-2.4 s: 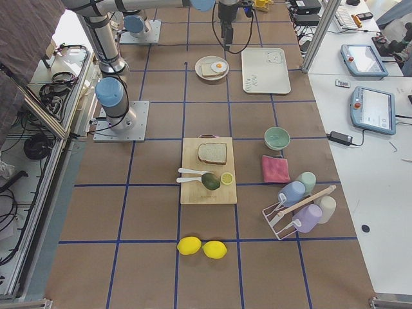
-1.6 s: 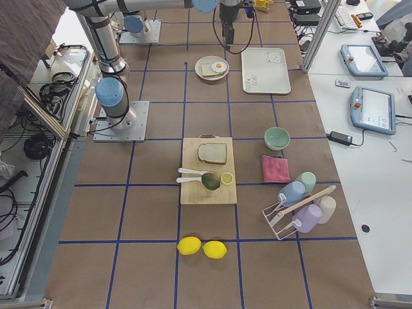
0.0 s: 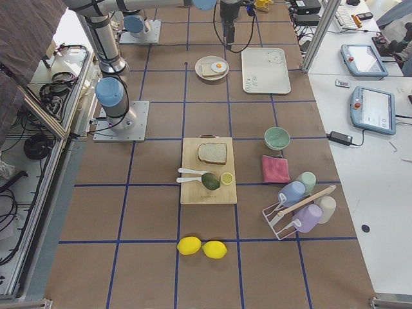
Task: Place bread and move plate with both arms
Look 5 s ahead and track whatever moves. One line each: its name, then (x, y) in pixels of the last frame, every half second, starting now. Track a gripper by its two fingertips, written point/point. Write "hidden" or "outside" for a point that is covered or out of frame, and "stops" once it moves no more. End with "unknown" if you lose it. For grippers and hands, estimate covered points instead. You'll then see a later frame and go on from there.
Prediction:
robot's right gripper: (226, 37)/(228, 49) (229, 37)/(229, 49) (231, 43)/(233, 54) (231, 42)/(234, 53) (234, 39)/(237, 50) stops

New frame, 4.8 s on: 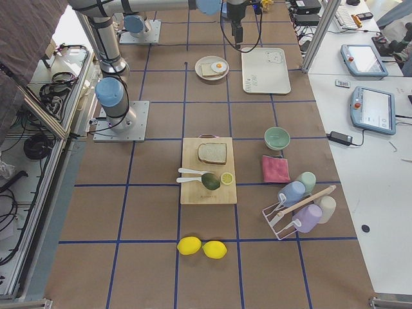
robot's right gripper: (234, 36)/(238, 49) (234, 38)/(237, 50) (231, 66)/(233, 76) (220, 110)/(220, 120) (215, 132)/(215, 142) (212, 142)/(214, 151) (212, 144)/(214, 152) (211, 149)/(212, 152) (210, 151)/(211, 152) (212, 150)/(212, 151) (216, 145)/(216, 145)

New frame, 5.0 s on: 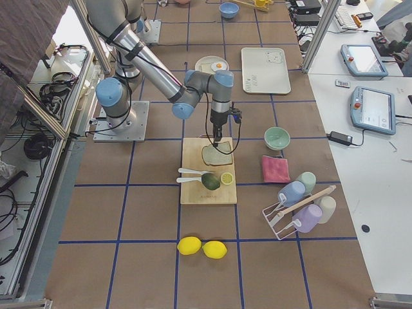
brown-crusted bread slice: (217, 154) (222, 128) (222, 100) (213, 69) (214, 65) (215, 61) (215, 62) stops
robot's left gripper: outside outside outside outside outside outside outside outside outside outside/(214, 0) (217, 0)/(217, 8)
robot's right gripper: (216, 145)/(216, 146) (219, 132)/(219, 132) (222, 86)/(222, 87) (212, 60)/(211, 61) (212, 51)/(212, 52) (213, 53)/(213, 54) (213, 55)/(213, 56) (216, 47)/(216, 52) (226, 38)/(228, 49) (223, 30)/(227, 42) (228, 31)/(231, 43)

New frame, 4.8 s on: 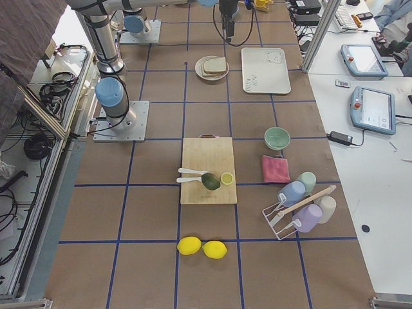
brown-crusted bread slice: (215, 65) (215, 65) (215, 65) (215, 65) (215, 65) (215, 65) (220, 63) (226, 61) (232, 59) (249, 58) (266, 56)
round cream plate: (212, 68) (212, 68) (212, 68) (212, 68) (212, 68) (212, 68) (216, 66) (222, 63) (227, 61) (244, 60) (261, 59)
pale sandwich base bread slice: (210, 70) (210, 70) (210, 70) (210, 70) (210, 70) (210, 70) (215, 68) (220, 65) (226, 63) (243, 62) (260, 61)
robot's left gripper: outside/(214, 5) (220, 14)/(220, 20) (216, 34)/(216, 40) (215, 45)/(215, 50) (213, 51)/(214, 57) (212, 55)/(213, 60) (213, 58)/(213, 58) (218, 54)/(218, 55) (225, 49)/(225, 49) (239, 43)/(239, 43) (259, 45)/(259, 46)
robot's right gripper: (225, 30)/(229, 42) (229, 30)/(231, 43) (230, 36)/(233, 47) (229, 41)/(232, 53) stops

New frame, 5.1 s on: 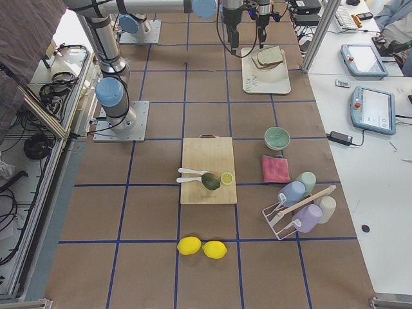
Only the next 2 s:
robot's left gripper: (260, 48)/(260, 48) (260, 54)/(260, 54) (259, 47)/(261, 50) (254, 24)/(258, 29) outside/(242, 5)

